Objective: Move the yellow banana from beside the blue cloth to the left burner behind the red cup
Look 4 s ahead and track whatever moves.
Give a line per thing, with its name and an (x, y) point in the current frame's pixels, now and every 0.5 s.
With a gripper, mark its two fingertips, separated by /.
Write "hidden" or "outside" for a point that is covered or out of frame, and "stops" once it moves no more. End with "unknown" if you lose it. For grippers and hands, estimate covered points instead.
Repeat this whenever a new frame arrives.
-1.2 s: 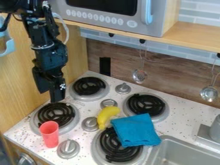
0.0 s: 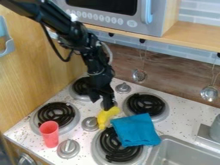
yellow banana: (107, 115) (107, 115) (107, 115) (102, 102) (97, 90) (79, 83) (60, 89) (60, 99) (64, 103)
black robot gripper: (95, 101)/(108, 110) (98, 106)/(112, 114) (95, 113)/(109, 122) (91, 105)/(103, 111) (86, 96)/(98, 101) (69, 91)/(80, 95) (50, 97)/(61, 100) (48, 107)/(59, 110) (50, 110)/(64, 114)

